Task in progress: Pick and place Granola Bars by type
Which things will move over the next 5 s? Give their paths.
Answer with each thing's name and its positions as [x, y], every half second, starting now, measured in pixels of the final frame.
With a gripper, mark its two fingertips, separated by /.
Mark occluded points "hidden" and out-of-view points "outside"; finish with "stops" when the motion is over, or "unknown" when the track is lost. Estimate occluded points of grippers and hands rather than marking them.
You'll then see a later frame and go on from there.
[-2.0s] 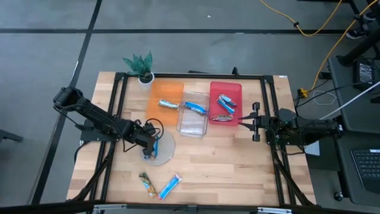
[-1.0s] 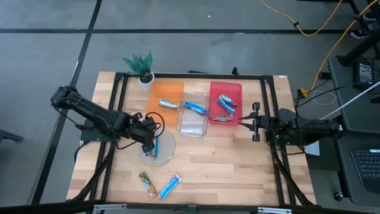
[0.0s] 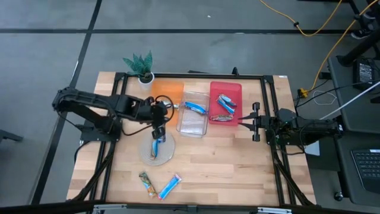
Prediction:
silver nut granola bar: [161, 132] [176, 121] [190, 110] [194, 106] [192, 109] [189, 114] [186, 118] stops
robot's left gripper: [165, 118]/[166, 120] [179, 109]/[179, 111] [194, 93]/[195, 96] [198, 90]/[199, 92] [196, 99]/[196, 101] [193, 104]/[194, 106] [191, 110]/[191, 112] [190, 109]/[191, 113] [191, 103]/[193, 110] [185, 107]/[187, 115] [176, 101]/[178, 110]

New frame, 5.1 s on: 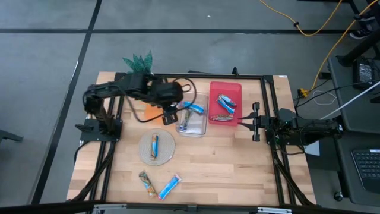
blue and brown granola bar: [154, 146] [154, 146] [154, 146] [154, 146] [154, 146] [154, 146] [154, 146] [153, 145] [156, 146] [162, 146] [165, 140]
robot's left gripper: [174, 99]/[176, 109] [159, 100]/[162, 109] [149, 119]/[152, 126] [150, 132]/[153, 139] [152, 136]/[156, 144] [152, 135]/[157, 143] [153, 136]/[158, 143] [153, 135]/[157, 140] [158, 137]/[159, 139] [166, 138]/[167, 140] [169, 131]/[169, 134]

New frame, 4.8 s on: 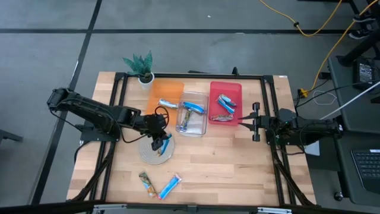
blue and brown granola bar: [164, 144] [167, 134] [166, 115] [163, 96] [162, 90] [163, 93] [164, 96] [164, 98] stops
robot's left gripper: [168, 135]/[169, 138] [170, 124]/[171, 126] [169, 104]/[170, 107] [163, 83]/[165, 86] [165, 81]/[167, 83] [167, 84]/[168, 86] [165, 90]/[167, 92] [164, 96]/[166, 98] [164, 94]/[167, 98] [163, 90]/[167, 95] [159, 94]/[163, 99]

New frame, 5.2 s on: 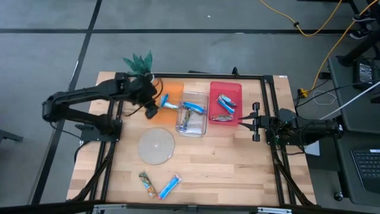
blue and brown granola bar: [163, 100] [163, 100] [163, 100] [163, 100] [163, 100] [163, 100] [163, 100] [163, 100] [161, 100] [157, 100] [156, 99]
green and gold granola bar: [148, 185] [148, 185] [148, 185] [148, 185] [148, 185] [148, 185] [148, 185] [148, 184] [148, 182] [147, 179] [149, 174]
robot's left gripper: [156, 101]/[159, 107] [151, 125]/[152, 132] [145, 155]/[144, 163] [144, 170]/[143, 178] [145, 171]/[143, 179] [145, 171]/[143, 183] [144, 172]/[141, 182] [144, 174]/[143, 179] [144, 172]/[144, 172] [144, 170]/[144, 170] [146, 166]/[146, 166]

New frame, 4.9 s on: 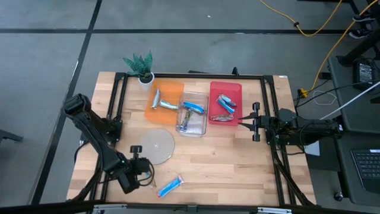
green and gold granola bar: [149, 175] [150, 168] [152, 158] [158, 136] [159, 113] [163, 102] [169, 95] [170, 97] [168, 99] [168, 102] [169, 102]
robot's left gripper: [146, 167]/[146, 167] [145, 161]/[145, 161] [150, 148]/[150, 148] [154, 126]/[154, 126] [155, 104]/[155, 104] [157, 90]/[157, 90] [162, 87]/[162, 87] [164, 87]/[164, 87] [162, 93]/[162, 93] [161, 96]/[162, 98] [160, 93]/[163, 97]

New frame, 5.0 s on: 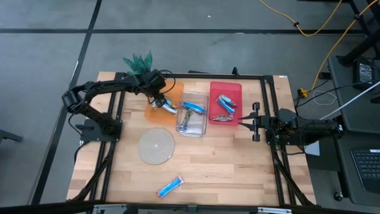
bright blue granola bar: [170, 187] [170, 187] [170, 187] [170, 187] [170, 187] [170, 187] [170, 187] [171, 186] [170, 184] [169, 181] [170, 178]
robot's left gripper: [160, 92]/[163, 97] [161, 98]/[163, 104] [161, 132]/[160, 139] [166, 167]/[163, 176] [169, 180]/[166, 188] [170, 183]/[165, 193] [170, 179]/[167, 192] [172, 179]/[169, 191] [170, 180]/[169, 186] [170, 179]/[169, 183] [171, 176]/[170, 180]

